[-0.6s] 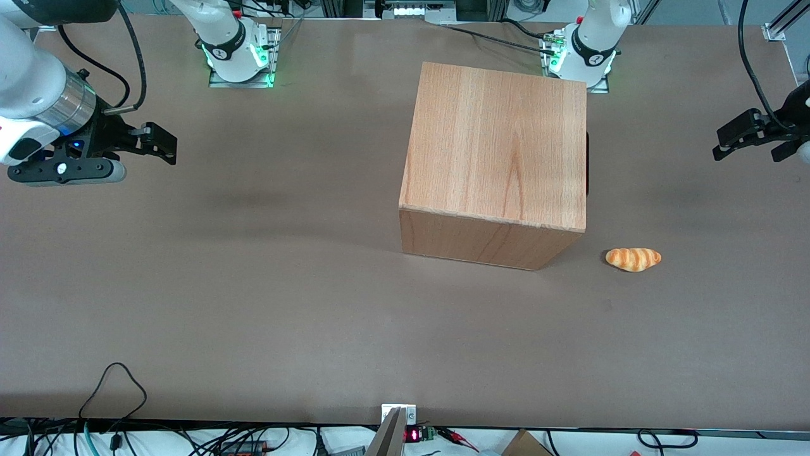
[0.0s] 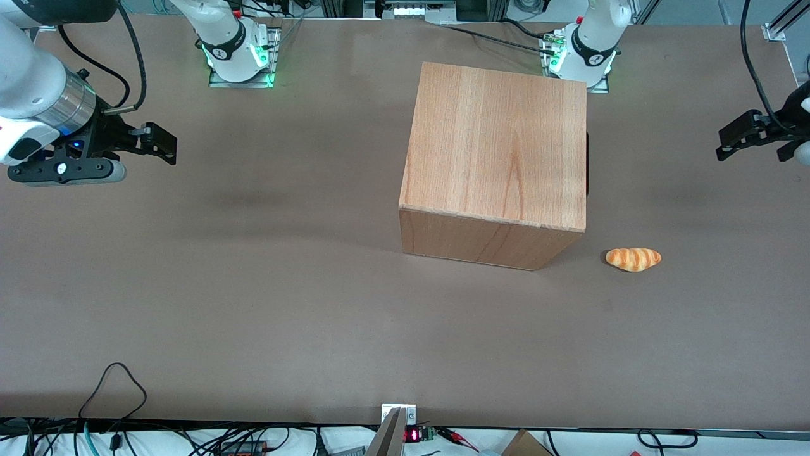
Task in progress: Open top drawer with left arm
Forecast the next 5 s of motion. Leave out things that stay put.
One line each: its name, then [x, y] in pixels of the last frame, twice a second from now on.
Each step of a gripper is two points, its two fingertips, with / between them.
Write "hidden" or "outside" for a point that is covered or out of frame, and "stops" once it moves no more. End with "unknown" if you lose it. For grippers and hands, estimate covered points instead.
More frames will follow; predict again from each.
wooden top drawer with black handle: [516, 166] [516, 166] [516, 166] [516, 166] [516, 166] [516, 166] [516, 166] [518, 166] [527, 166] [551, 169] [580, 172]
gripper: [720, 156]/[775, 157] [665, 163]/[708, 167] [618, 178]/[652, 182] [597, 181]/[630, 184] [586, 179]/[619, 183] [583, 180]/[616, 184] [582, 180]/[614, 185] [581, 181]/[613, 185] [590, 181]/[622, 186] [612, 184]/[645, 187] [645, 187]/[679, 188]

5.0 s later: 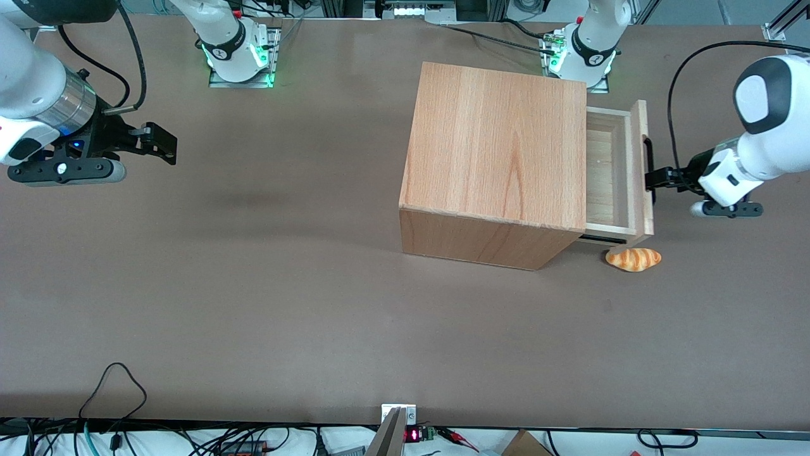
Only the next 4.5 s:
wooden top drawer with black handle: [580, 172] [593, 174] [606, 175] [615, 176] stops
gripper: [643, 187]/[677, 188] [670, 190]/[704, 189] [678, 192]/[712, 191] [707, 188]/[744, 187] [734, 182]/[775, 182] [728, 184]/[776, 188] [703, 182]/[756, 187] [710, 164]/[765, 168] [705, 162]/[757, 165] [704, 157]/[757, 160]

